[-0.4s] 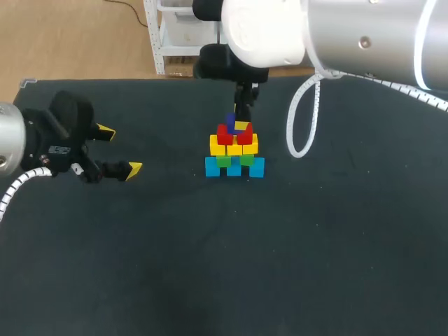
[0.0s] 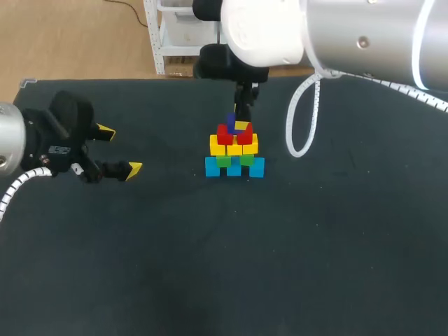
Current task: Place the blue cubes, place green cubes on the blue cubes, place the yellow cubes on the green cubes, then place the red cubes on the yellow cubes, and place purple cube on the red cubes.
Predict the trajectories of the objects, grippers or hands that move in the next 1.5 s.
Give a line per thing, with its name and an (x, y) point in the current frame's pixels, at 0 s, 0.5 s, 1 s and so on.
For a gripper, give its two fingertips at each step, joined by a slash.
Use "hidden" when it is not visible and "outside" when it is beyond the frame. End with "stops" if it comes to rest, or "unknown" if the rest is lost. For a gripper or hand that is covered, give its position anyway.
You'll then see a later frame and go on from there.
robot's right gripper: (240, 128)/(240, 118) (240, 129)/(239, 117) (241, 130)/(240, 110) (249, 120)/(250, 92)

